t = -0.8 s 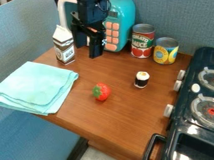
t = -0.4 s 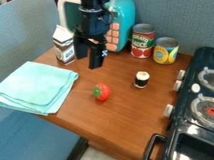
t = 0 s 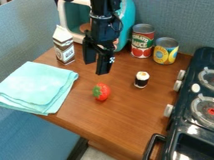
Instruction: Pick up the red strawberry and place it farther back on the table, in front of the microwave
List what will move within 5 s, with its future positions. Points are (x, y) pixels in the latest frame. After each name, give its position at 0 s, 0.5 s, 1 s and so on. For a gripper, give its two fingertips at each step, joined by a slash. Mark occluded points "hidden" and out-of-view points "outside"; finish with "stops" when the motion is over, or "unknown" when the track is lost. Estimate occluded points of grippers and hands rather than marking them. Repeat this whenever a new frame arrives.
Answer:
red strawberry: (101, 92) (101, 92) (101, 92) (101, 92) (102, 93) (101, 93) (101, 89) (102, 77) (103, 65) (103, 62) (104, 64)
black robot gripper: (90, 63)/(102, 73) (94, 70)/(105, 82) (96, 75)/(106, 88) (97, 78)/(109, 90) (100, 85)/(113, 97) (100, 87)/(112, 98) (100, 83)/(111, 94) (100, 72)/(112, 81) (101, 61)/(112, 69) (101, 58)/(112, 65) (100, 61)/(112, 67)

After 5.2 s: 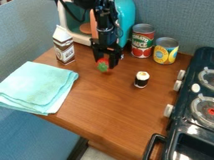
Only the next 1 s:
black robot gripper: (100, 62)/(112, 68) (97, 66)/(113, 72) (94, 61)/(111, 67)

